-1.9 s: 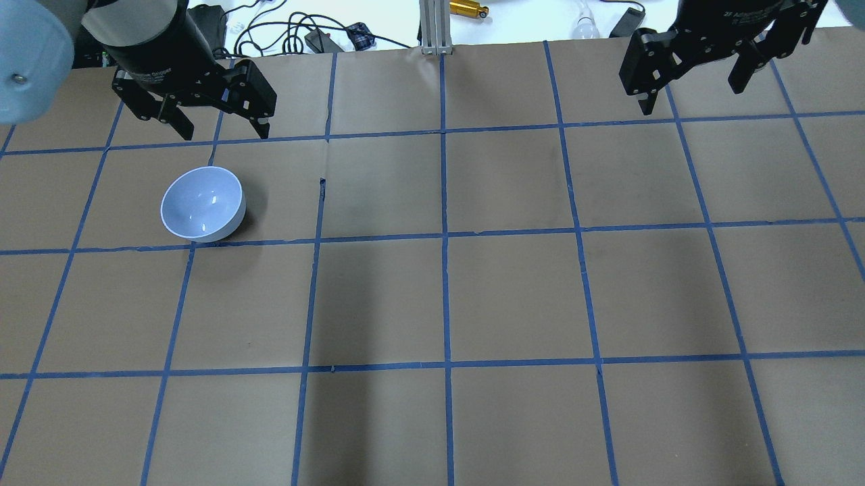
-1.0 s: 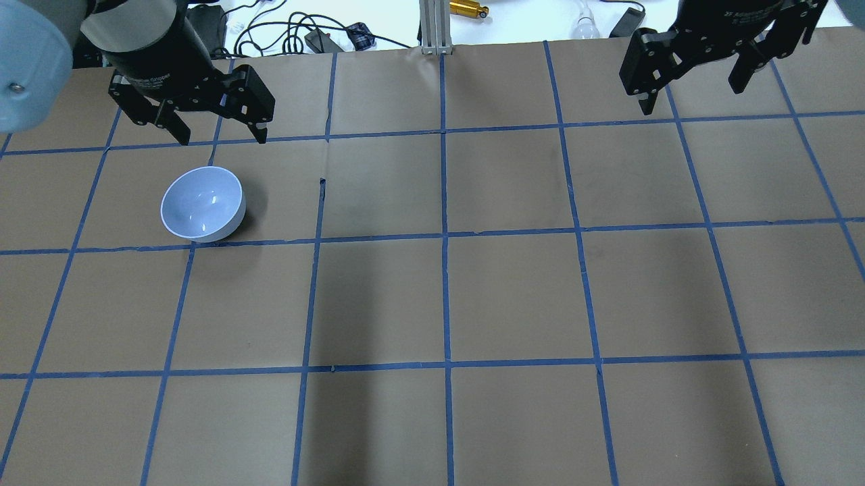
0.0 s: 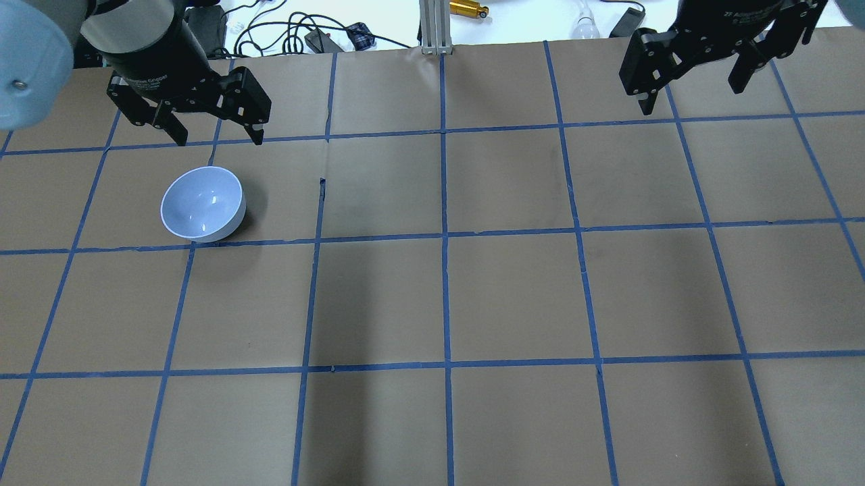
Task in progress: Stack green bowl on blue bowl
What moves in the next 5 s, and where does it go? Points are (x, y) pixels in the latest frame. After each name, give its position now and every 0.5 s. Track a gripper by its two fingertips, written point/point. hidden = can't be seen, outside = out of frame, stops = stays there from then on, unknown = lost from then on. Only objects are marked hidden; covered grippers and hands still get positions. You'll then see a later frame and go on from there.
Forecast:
robot's left gripper: (184, 139)/(256, 139) (140, 135)/(209, 144) (60, 160)/(121, 177) outside/(3, 224) outside outside outside outside outside outside outside

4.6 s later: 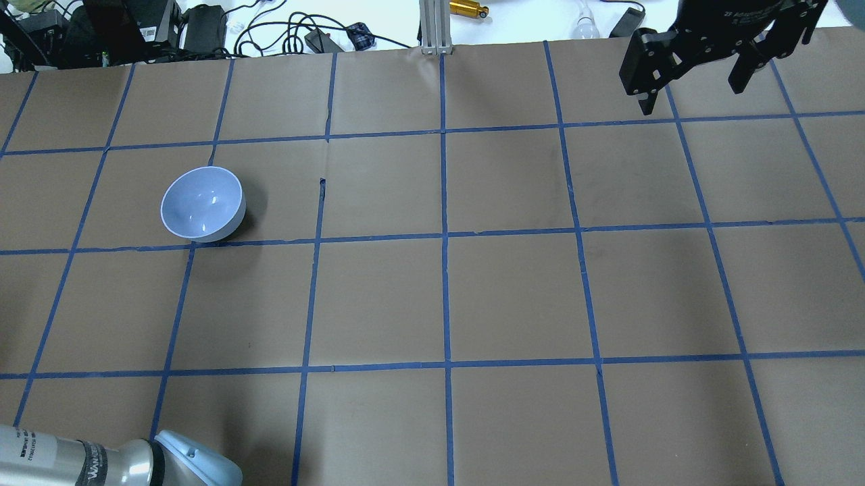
green bowl: hidden hidden hidden hidden hidden hidden hidden (12, 155) (73, 146) (153, 160) (188, 175)
robot's left gripper: outside outside outside outside outside outside outside outside (73, 178)/(72, 181) (153, 195)/(153, 198) (169, 212)/(169, 215)

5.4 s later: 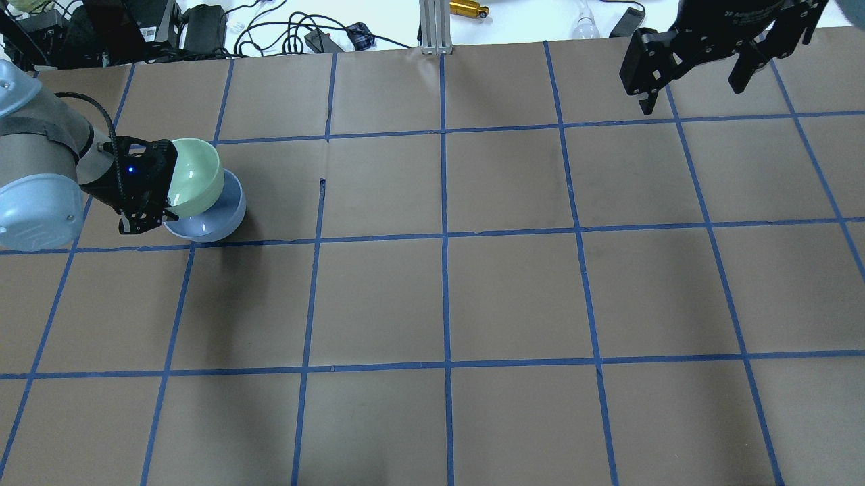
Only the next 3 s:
green bowl: (188, 177) (195, 198) stops
robot's left gripper: (170, 215)/(169, 218) (176, 212)/(172, 234) (166, 185)/(161, 234) (173, 142)/(180, 194) (182, 113)/(220, 155) (160, 123)/(220, 149) (167, 139)/(237, 148)

